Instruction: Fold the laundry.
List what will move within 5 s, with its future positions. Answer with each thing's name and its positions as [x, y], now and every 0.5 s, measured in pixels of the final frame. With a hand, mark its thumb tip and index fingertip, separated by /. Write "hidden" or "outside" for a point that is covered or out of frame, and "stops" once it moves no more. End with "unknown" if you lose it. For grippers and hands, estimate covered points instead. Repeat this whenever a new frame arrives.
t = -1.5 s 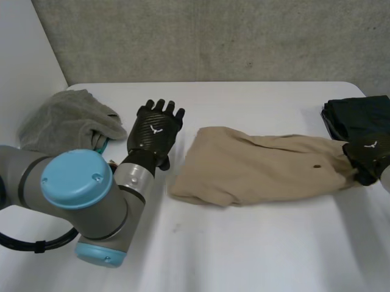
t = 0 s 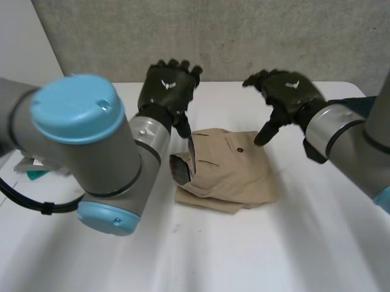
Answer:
tan shorts: [223, 172] [222, 172] [222, 172] [221, 172] [221, 172] [217, 165] [237, 155] [266, 144] [267, 132] [269, 119] [288, 115]
left robot hand: [185, 136]/[199, 68] [183, 165]/[197, 108] [180, 194]/[194, 147] [189, 165]/[213, 108] [201, 154]/[239, 84] [204, 157]/[244, 87] [204, 161]/[244, 91] [204, 163]/[244, 94] stops
right robot hand: [258, 144]/[244, 85] [254, 166]/[241, 116] [250, 189]/[239, 147] [270, 183]/[256, 134] [247, 206]/[227, 157] [239, 190]/[222, 147] [259, 177]/[241, 136] [286, 171]/[266, 129] [287, 148]/[272, 112] [288, 125]/[277, 94] outside

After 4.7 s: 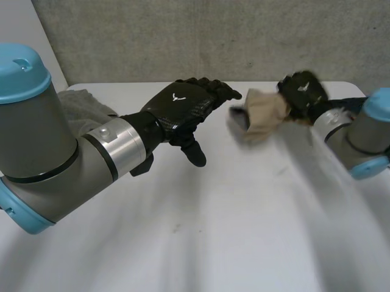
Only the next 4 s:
tan shorts: [269, 114] [300, 115] [331, 116] [363, 117] stops
gray towel: [68, 129] [68, 129] [68, 129] [68, 129] [71, 128] [74, 126] [152, 134] [198, 177] [198, 177]
left robot hand: [202, 164]/[241, 97] [203, 164]/[243, 95] [204, 163]/[245, 93] [205, 163]/[247, 92] [149, 135]/[175, 82] [93, 108]/[103, 71] [169, 134]/[178, 77] [172, 167]/[194, 112] [146, 173]/[164, 129]
right robot hand: [289, 116]/[279, 87] outside outside outside outside [287, 183]/[261, 131] [301, 175]/[280, 122] [289, 195]/[268, 142] [268, 218]/[247, 165]

